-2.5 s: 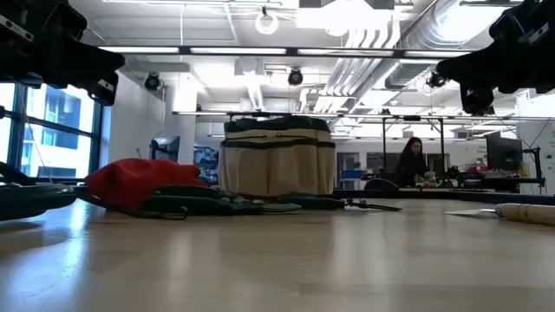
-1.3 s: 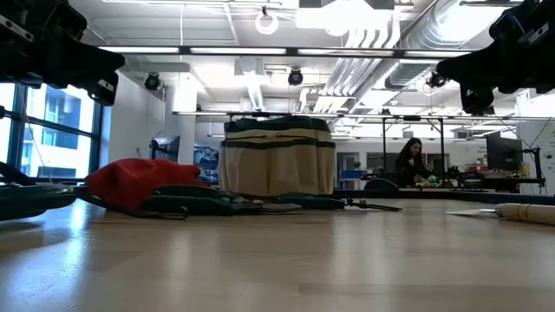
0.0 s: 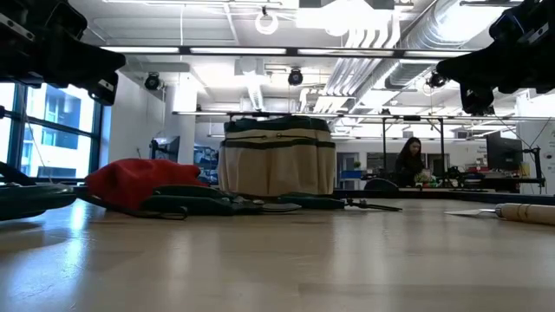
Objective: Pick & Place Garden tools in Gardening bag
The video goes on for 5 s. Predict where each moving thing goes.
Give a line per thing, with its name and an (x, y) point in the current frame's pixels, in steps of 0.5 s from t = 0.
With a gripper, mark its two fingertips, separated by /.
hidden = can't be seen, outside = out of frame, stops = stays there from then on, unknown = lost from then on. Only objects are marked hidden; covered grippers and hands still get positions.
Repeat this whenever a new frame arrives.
robot's left gripper: (125, 69)/(125, 69) (131, 74)/(130, 74) (140, 82)/(120, 59) (150, 58)/(139, 35) (153, 109)/(154, 105) (150, 152)/(158, 152) (149, 160)/(162, 161) (148, 165)/(163, 167) (145, 187)/(156, 195) (147, 188)/(154, 193) (154, 189)/(156, 191)

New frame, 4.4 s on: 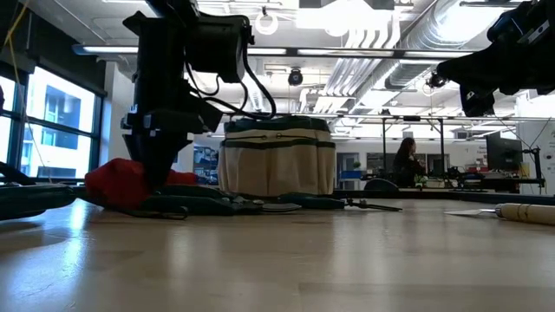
red gardening gloves: (137, 184) (140, 182) (154, 162) (234, 106) (295, 55) (295, 18) (278, 5) (276, 5) (287, 13) (299, 17) (302, 21)
robot's left gripper: (146, 187)/(155, 194) (152, 189)/(154, 191) (163, 160)/(165, 161) (238, 93)/(239, 94) (301, 54)/(304, 53) (301, 12)/(303, 9) outside outside outside (309, 2)/outside (310, 6)/(310, 1)
robot's right gripper: (438, 71)/(438, 71) (438, 71)/(438, 71) (438, 64)/(438, 64) (439, 43)/(432, 57) (450, 16)/(430, 50) outside/(407, 13) outside outside outside outside/(323, 2) outside/(309, 5)

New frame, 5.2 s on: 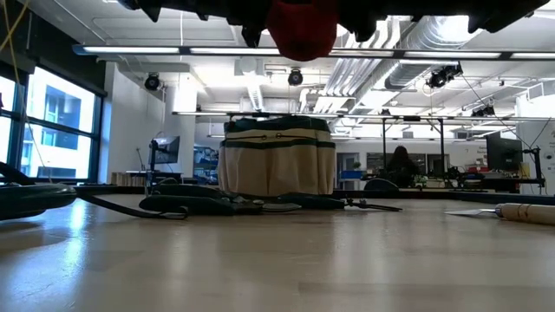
red gardening gloves: (302, 23) (301, 23) (301, 25) (302, 28) (302, 29) (303, 29) (308, 34) (326, 51) (339, 56) (331, 47) (312, 34)
robot's left gripper: (310, 8)/(310, 4) (309, 9)/(309, 5) (309, 11)/(309, 4) (308, 16)/(308, 6) (308, 17)/(308, 7) (308, 13)/(307, 4) (308, 22)/outside (301, 44)/(301, 19) (284, 63)/(282, 40) (276, 73)/(273, 47) (272, 68)/(267, 40)
robot's right gripper: outside/(308, 1) outside outside outside outside outside outside/(308, 0) (319, 30)/(319, 31) (343, 25)/(344, 26) (326, 27)/(326, 29) (311, 7)/(312, 9)

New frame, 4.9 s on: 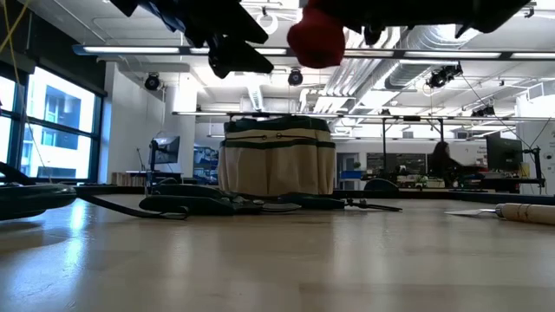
red gardening gloves: (317, 32) (288, 41) (297, 79) (289, 87) (287, 101) (292, 115) (297, 128) (302, 136) stops
beige and green gardening bag: (277, 159) (277, 159) (277, 159) (277, 159) (277, 159) (278, 159) (282, 159) (291, 159) stops
robot's right gripper: (319, 9)/(319, 11) (287, 23)/(288, 25) (294, 67)/(295, 68) (285, 75)/(287, 76) (282, 91)/(284, 92) (284, 105)/(286, 106) (294, 125)/(296, 125) (301, 137)/(303, 137) (300, 138)/(302, 138) (298, 138)/(304, 137) (295, 136)/(305, 134)

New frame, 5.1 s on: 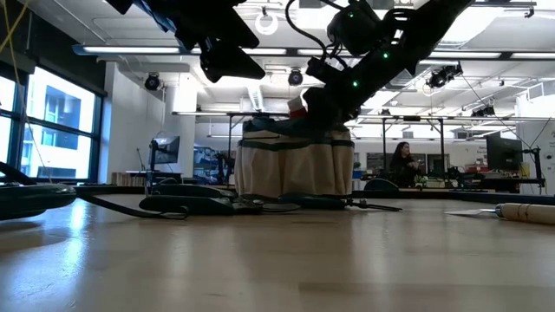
robot's left gripper: (264, 74)/(257, 44) (263, 75)/(257, 45) (263, 76)/(256, 47) (255, 85)/(248, 57) (256, 83)/(250, 55) (255, 90)/(249, 62) (255, 97)/(250, 70) (236, 113)/(230, 87) (229, 119)/(224, 92) stops
robot's right gripper: (295, 136)/(305, 134) (294, 130)/(307, 125) (299, 94)/(312, 89) (327, 36)/(333, 43) (400, 54)/(392, 77) (452, 93)/(458, 113) (504, 103)/(514, 124) (496, 136)/(502, 151) (345, 90)/(350, 110) (317, 138)/(316, 151) (308, 172)/(311, 174)

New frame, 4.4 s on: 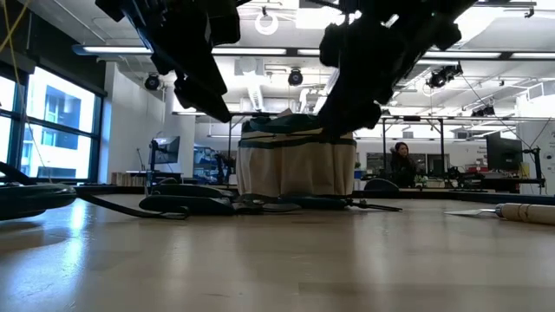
green garden tool with cord: (311, 203) (311, 203) (311, 203) (311, 203) (311, 203) (312, 203) (313, 202) (328, 159) (386, 8) (418, 8) (419, 11)
robot's left gripper: (229, 119)/(224, 93) (231, 119)/(227, 95) (231, 119)/(228, 95) (232, 119)/(229, 95) (231, 119)/(229, 95) (231, 119)/(229, 95) (230, 120)/(227, 97) (229, 121)/(226, 97) (228, 121)/(224, 97) (228, 121)/(224, 97) (248, 107)/(245, 84)
robot's right gripper: (317, 124)/(319, 140) (309, 171)/(310, 173) (308, 174)/(310, 175) (305, 187)/(306, 187) (306, 206)/(308, 203) (308, 209)/(310, 206) (310, 210)/(311, 209) (329, 154)/(328, 155) outside outside (420, 0)/(418, 3)

